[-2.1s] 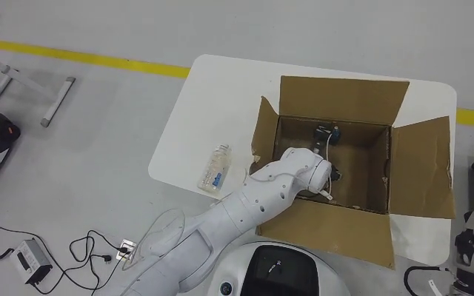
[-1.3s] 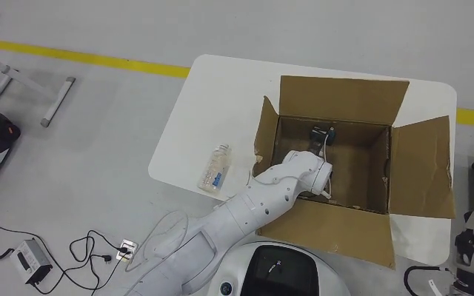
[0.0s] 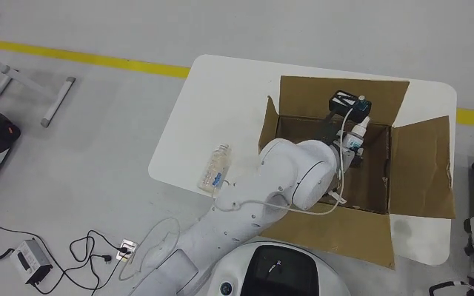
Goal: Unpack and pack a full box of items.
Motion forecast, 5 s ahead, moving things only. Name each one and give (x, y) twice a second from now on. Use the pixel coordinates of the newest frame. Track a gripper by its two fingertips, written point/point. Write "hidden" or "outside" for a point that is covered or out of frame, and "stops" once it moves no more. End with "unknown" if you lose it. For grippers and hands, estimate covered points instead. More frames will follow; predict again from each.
open cardboard box: (341, 165) (341, 165) (340, 165) (347, 165) (362, 166) stops
small white glue bottle: (353, 141) (347, 117) (341, 115) (334, 110) (301, 93) (286, 98) (245, 113) (237, 150) (238, 160) (239, 163) hidden
robot's left gripper: (345, 142)/(361, 151) (338, 120)/(355, 128) (331, 118)/(349, 126) (331, 115)/(349, 124) (282, 93)/(299, 102) (277, 96)/(293, 104) (241, 104)/(257, 112) (225, 142)/(239, 150) (230, 154)/(243, 162) (230, 154)/(243, 162) (240, 167)/(252, 175)
robot's right gripper: outside (414, 206)/(425, 203) (414, 199)/(414, 199) (422, 201)/(422, 201) (444, 203)/(444, 203) stops

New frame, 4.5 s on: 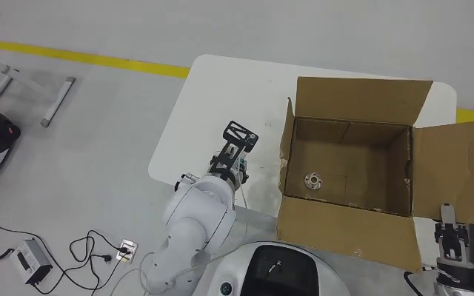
robot's left gripper: (230, 154)/(243, 162) (240, 167)/(252, 175) (232, 178)/(242, 185) (230, 175)/(241, 181) (232, 177)/(242, 182) (224, 172)/(250, 186) (221, 163)/(258, 184) (228, 140)/(273, 167) (224, 117)/(278, 141) (220, 118)/(274, 140) (220, 118)/(274, 140)
robot's right gripper: (445, 203)/(445, 203) (445, 203)/(445, 203) (445, 203)/(445, 203) (445, 203)/(445, 203) (445, 203)/(445, 203) (445, 203)/(445, 203) (443, 205)/(447, 208) outside (440, 220)/outside (390, 176)/(406, 171) (385, 152)/(386, 151)

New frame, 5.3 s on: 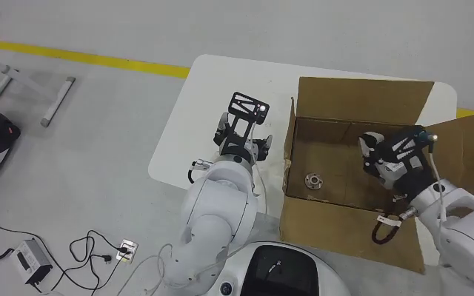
robot's right gripper: (355, 140)/(356, 140) (340, 159)/(340, 159) (339, 160)/(339, 160) (341, 167)/(342, 166) (341, 167)/(342, 166) (328, 180)/(328, 180) (321, 176)/(322, 176) (311, 179)/(322, 173) (306, 184)/(325, 173) (306, 185)/(322, 175) (310, 183)/(317, 178)

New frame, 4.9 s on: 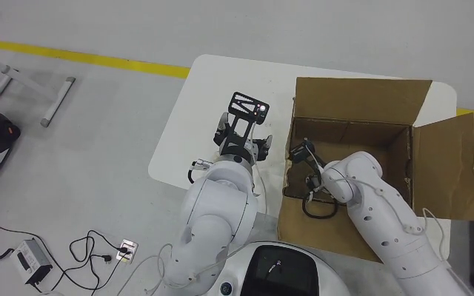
round metal flange: (314, 181) (328, 173) (343, 166) (364, 157) (396, 146) (423, 145) (449, 151) (463, 161) hidden hidden hidden
robot's right gripper: (308, 184)/(319, 177) (311, 177)/(317, 174) (338, 161)/(346, 157) (346, 164)/(356, 160) (374, 144)/(385, 141) (421, 146)/(434, 144) (440, 151)/(454, 150) (465, 161)/outside (471, 168)/outside outside outside

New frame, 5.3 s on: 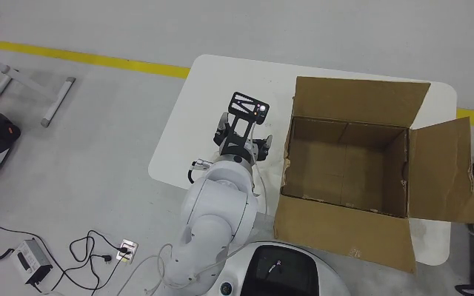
round metal flange: (473, 229) (450, 247) (434, 246) (421, 245) (421, 245) (421, 245) (421, 245) (421, 245) (422, 245) (425, 246) (427, 246)
robot's left gripper: (220, 118)/(274, 140) (220, 118)/(274, 140) (220, 118)/(274, 140) (220, 118)/(274, 140) (220, 118)/(274, 140) (220, 118)/(274, 140) (220, 118)/(274, 140) (219, 122)/(272, 144) (213, 151)/(254, 177) (207, 154)/(248, 177) (195, 153)/(234, 174)
robot's right gripper: outside (447, 246)/(459, 249) (428, 247)/(438, 249) (417, 243)/(427, 245) (409, 239)/(441, 245) (472, 199)/(473, 199) outside outside outside stops

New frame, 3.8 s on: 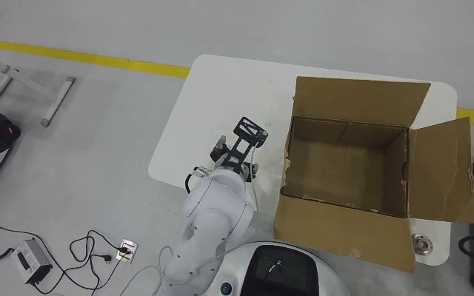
open cardboard box: (360, 166) (362, 166) (364, 166) (366, 166) (368, 166) (370, 166) stops
round metal flange: (421, 245) (424, 246) (426, 246) (429, 247) (431, 247) (433, 248) stops
clear plastic bottle: hidden hidden hidden hidden hidden hidden (223, 163) (223, 163) (220, 150) (225, 108) (254, 69)
robot's left gripper: (216, 140)/(258, 169) (213, 151)/(254, 177) (198, 154)/(237, 175) (195, 153)/(234, 174) (197, 152)/(236, 171) (195, 155)/(232, 171) (198, 158)/(235, 173) (199, 161)/(234, 175) (207, 162)/(225, 169) (208, 108)/(231, 113) (227, 80)/(254, 87)

